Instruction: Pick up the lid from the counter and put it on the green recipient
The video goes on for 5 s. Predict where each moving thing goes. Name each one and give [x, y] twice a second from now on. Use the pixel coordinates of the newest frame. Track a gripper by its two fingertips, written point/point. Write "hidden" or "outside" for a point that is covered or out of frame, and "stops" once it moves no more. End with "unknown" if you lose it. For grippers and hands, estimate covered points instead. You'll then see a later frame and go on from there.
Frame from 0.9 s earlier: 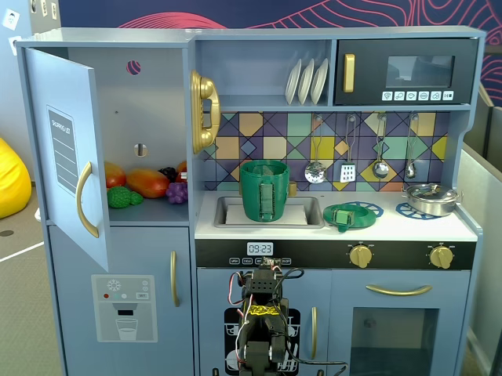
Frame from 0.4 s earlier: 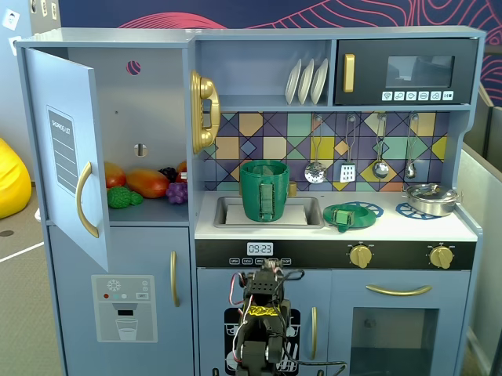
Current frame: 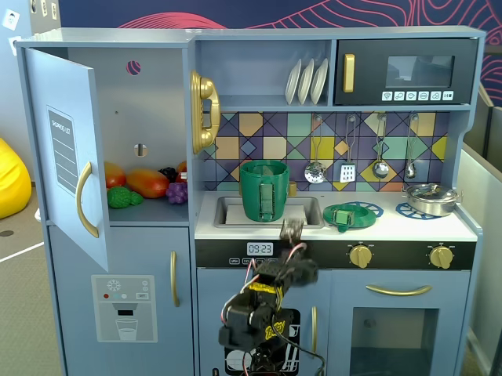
green lid: [350, 216] [350, 216] [350, 216] [350, 216] [350, 216] [344, 211] [322, 183] [300, 155] [274, 153] [265, 162] [264, 165]
black robot gripper: [296, 262]/[310, 265] [313, 240]/[336, 244] [326, 222]/[351, 224] [335, 217]/[357, 219] [339, 216]/[355, 217] [335, 211]/[347, 212] [313, 184]/[326, 185] [292, 157]/[305, 158] [268, 155]/[282, 155] [262, 162]/[276, 162] [261, 163]/[278, 163]

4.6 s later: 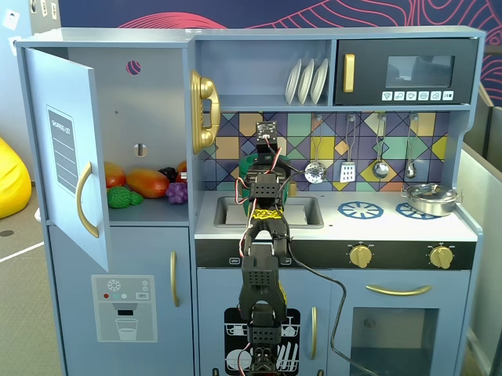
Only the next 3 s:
black robot gripper: [262, 163]/[275, 163] [260, 164]/[278, 164] [258, 164]/[281, 164] [258, 164]/[284, 165] [259, 209]/[281, 211] [266, 263]/[280, 265] [265, 272]/[273, 272]

